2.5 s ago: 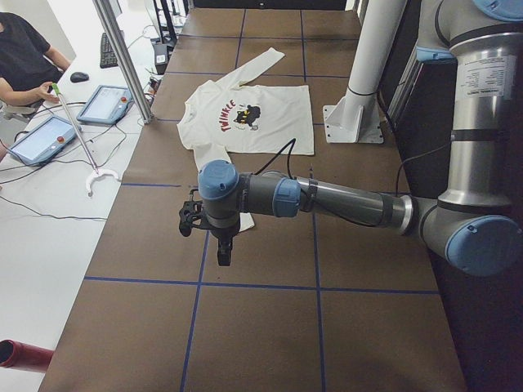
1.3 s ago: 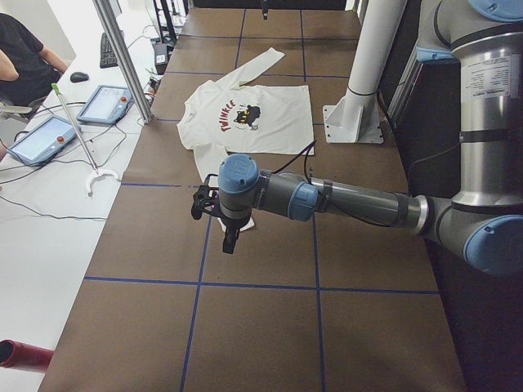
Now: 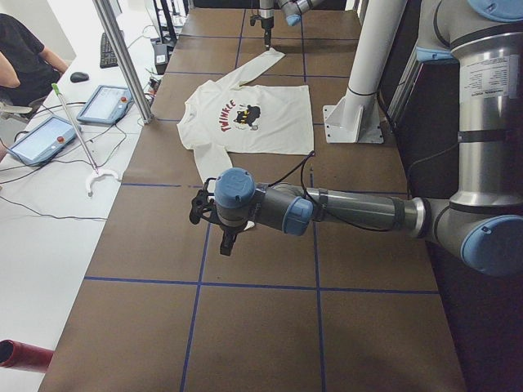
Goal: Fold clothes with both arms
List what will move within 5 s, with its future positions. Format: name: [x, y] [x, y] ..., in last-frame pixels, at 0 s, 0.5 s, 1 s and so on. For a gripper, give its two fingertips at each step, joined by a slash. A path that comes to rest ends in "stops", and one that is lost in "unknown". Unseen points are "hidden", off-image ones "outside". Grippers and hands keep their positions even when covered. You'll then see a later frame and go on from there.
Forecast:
robot's left gripper: [229, 248]/[237, 221] [228, 247]/[236, 219] [228, 246]/[237, 218] [228, 244]/[237, 216] [225, 248]/[234, 220] [225, 248]/[234, 221] [229, 239]/[239, 212] [228, 232]/[237, 207] [232, 229]/[235, 210] [226, 228]/[229, 212] [229, 236]/[232, 221]
robot's right gripper: [268, 50]/[269, 45] [270, 51]/[271, 49] [270, 50]/[270, 50] [251, 63]/[251, 63] [229, 100]/[229, 100] [232, 133]/[232, 133] [236, 147]/[236, 146] [234, 137]/[237, 129] [233, 89]/[239, 83] [237, 70]/[242, 64] [238, 70]/[242, 64]

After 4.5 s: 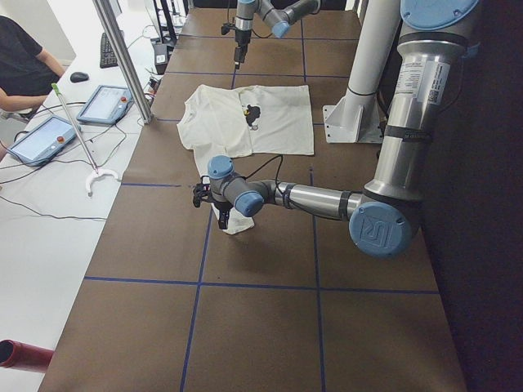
robot's left gripper: [226, 228]/[229, 212] [229, 235]/[232, 221] [230, 231]/[232, 225] [230, 182]/[231, 182] [242, 116]/[242, 115] [234, 83]/[234, 82] [241, 77]/[241, 77] [243, 73]/[243, 68] [235, 85]/[234, 70] [234, 105]/[236, 91] [233, 113]/[234, 101]
robot's right gripper: [237, 70]/[242, 64] [238, 70]/[242, 64] [238, 70]/[243, 64] [238, 68]/[243, 62] [240, 50]/[244, 44] [243, 25]/[244, 18] [247, 19]/[248, 12] [250, 25]/[250, 19] [256, 51]/[259, 46] [277, 78]/[282, 73] [293, 84]/[299, 79]

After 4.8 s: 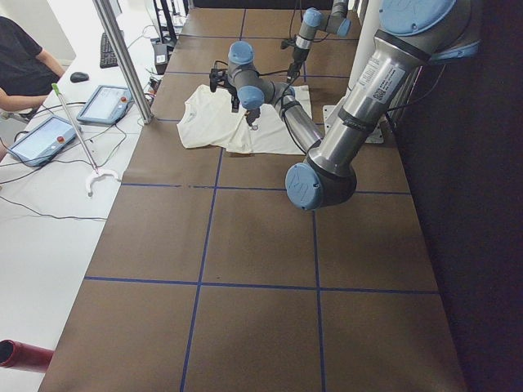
robot's left gripper: [234, 112]/[235, 99] [233, 114]/[233, 101] [233, 113]/[233, 100] [233, 113]/[234, 100] [233, 113]/[234, 101] [233, 115]/[233, 102] [262, 131]/[260, 117] [297, 151]/[293, 138] [312, 156]/[308, 145] stops
robot's right gripper: [288, 83]/[294, 78] [296, 86]/[302, 80] [301, 87]/[307, 82] [304, 88]/[308, 84] [306, 89]/[309, 86] [308, 87]/[308, 87] stops

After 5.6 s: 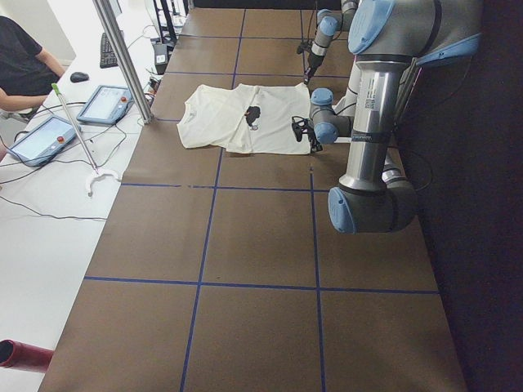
cream long-sleeved shirt: [246, 119] [242, 119] [238, 118] [234, 118] [230, 117] [227, 117] [223, 117] stops
robot's left gripper: [313, 151]/[312, 151] [315, 140]/[315, 140] [308, 130]/[307, 130] [255, 127]/[255, 127] [219, 137]/[219, 136] [202, 141]/[202, 141] [198, 143]/[198, 143] [199, 141]/[198, 134] [203, 140]/[202, 126] stops
robot's right gripper: [305, 84]/[305, 84] [312, 77]/[312, 77] [305, 73]/[305, 73] [266, 72]/[266, 72] [228, 72]/[228, 72] [212, 76]/[212, 76] [209, 77]/[209, 77] [213, 78]/[217, 73] [243, 76]/[252, 70] [249, 84]/[257, 78] [249, 85]/[256, 80]

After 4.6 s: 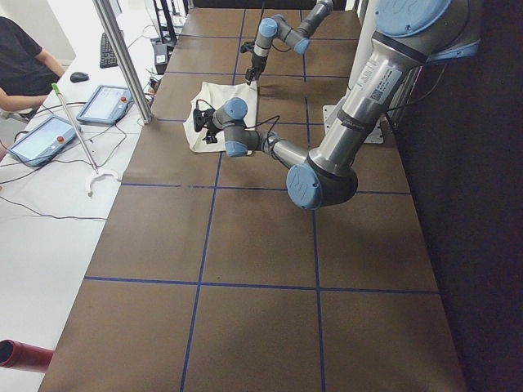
cream long-sleeved shirt: [222, 117] [222, 117] [239, 109] [259, 101] [269, 101] [279, 102] [284, 103] [284, 103] [282, 104] [274, 107] [263, 111]
robot's left gripper: [205, 140]/[203, 125] [205, 139]/[204, 125] [205, 139]/[204, 125] [205, 138]/[204, 123] [219, 127]/[216, 113] [255, 134]/[249, 122] [266, 139]/[261, 129] [266, 135]/[263, 129] [266, 134]/[266, 134] [241, 131]/[241, 131] [202, 124]/[202, 124]
robot's right gripper: [249, 85]/[256, 80] [250, 85]/[255, 81] [256, 82]/[256, 82] [299, 71]/[299, 71] [325, 72]/[326, 70] [288, 59]/[295, 55] [273, 55]/[281, 52] [272, 55]/[280, 52] [270, 55]/[279, 52] [270, 55]/[279, 52] [266, 60]/[275, 57]

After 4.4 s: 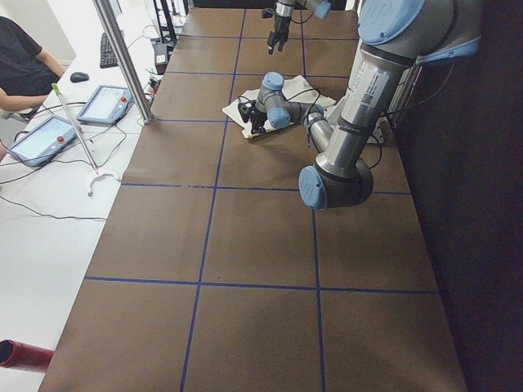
cream long-sleeved shirt: [278, 105] [266, 110] [255, 114] [244, 118] stops
robot's left gripper: [253, 133]/[253, 133] [211, 126]/[211, 125] [196, 120]/[196, 118] [215, 116]/[213, 102] [217, 115]/[215, 100] [218, 115]/[216, 101] [218, 116]/[216, 101] [218, 116]/[216, 101] [219, 114]/[216, 100] [250, 121]/[245, 108] [286, 134]/[280, 124]
robot's right gripper: [270, 55]/[279, 52] [268, 58]/[277, 55] [265, 70]/[273, 67] [273, 95]/[281, 89] [281, 105]/[287, 98] [283, 106]/[289, 100] [284, 105]/[289, 100] [285, 104]/[287, 101] [286, 101]/[286, 101] [287, 98]/[287, 98] [286, 97]/[287, 97]

